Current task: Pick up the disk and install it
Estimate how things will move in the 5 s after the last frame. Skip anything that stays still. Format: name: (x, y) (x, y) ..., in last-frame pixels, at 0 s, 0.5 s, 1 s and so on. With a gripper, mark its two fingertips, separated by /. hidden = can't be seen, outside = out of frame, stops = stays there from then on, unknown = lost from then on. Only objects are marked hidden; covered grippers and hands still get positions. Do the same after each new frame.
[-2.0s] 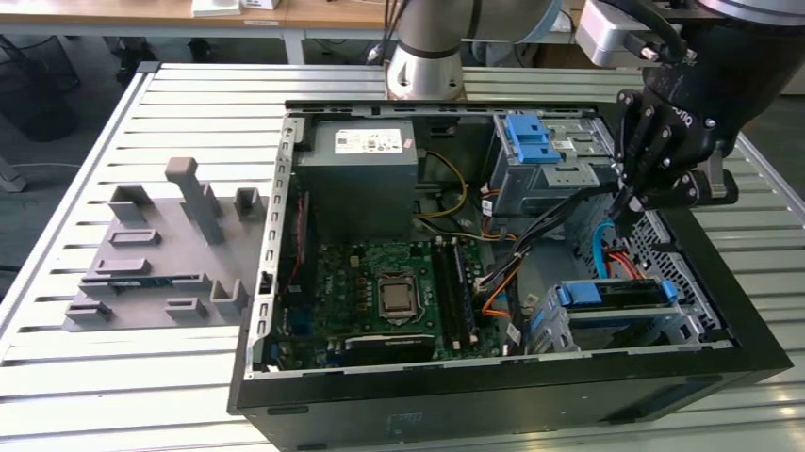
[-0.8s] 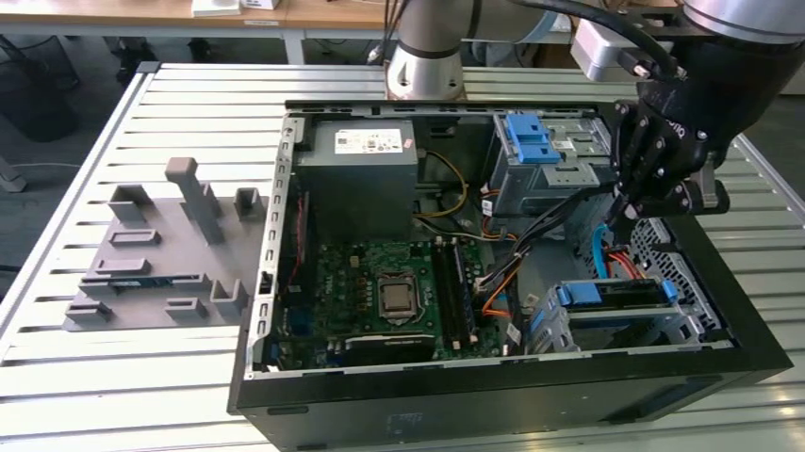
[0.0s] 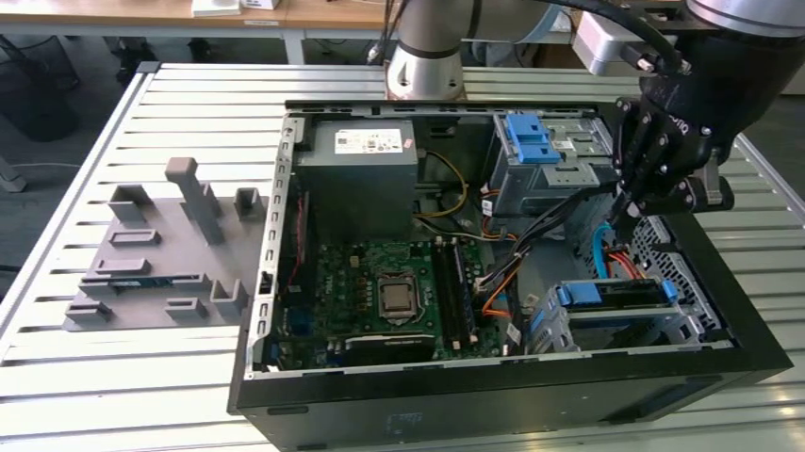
gripper: (621, 224)/(621, 224) (622, 223)/(622, 223) (623, 221)/(623, 221) (620, 215)/(627, 227) (617, 211)/(624, 222) (618, 215)/(625, 226) (618, 220)/(625, 231) (617, 225)/(624, 236) (616, 231)/(623, 242) (616, 235)/(619, 240) (608, 225)/(611, 230)

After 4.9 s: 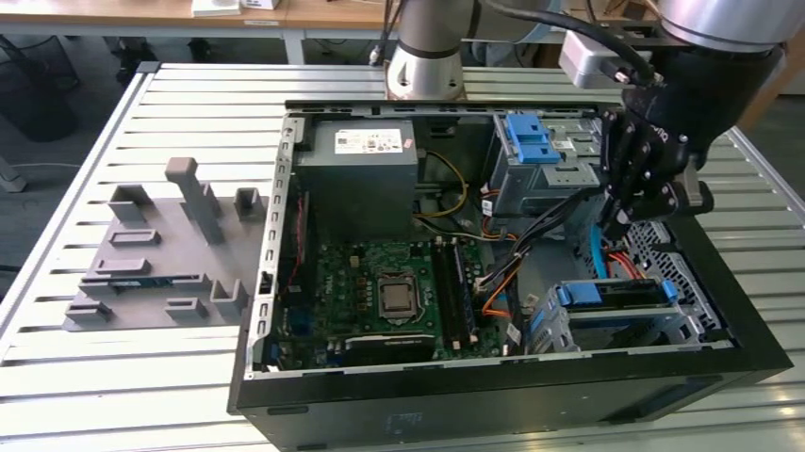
gripper: (609, 226)/(612, 231) (606, 226)/(608, 231) (606, 238)/(608, 243) (606, 242)/(609, 248) (607, 245)/(610, 250) (610, 257)/(613, 262) (612, 265)/(614, 271) (612, 267)/(615, 273) (613, 271)/(616, 277) stops

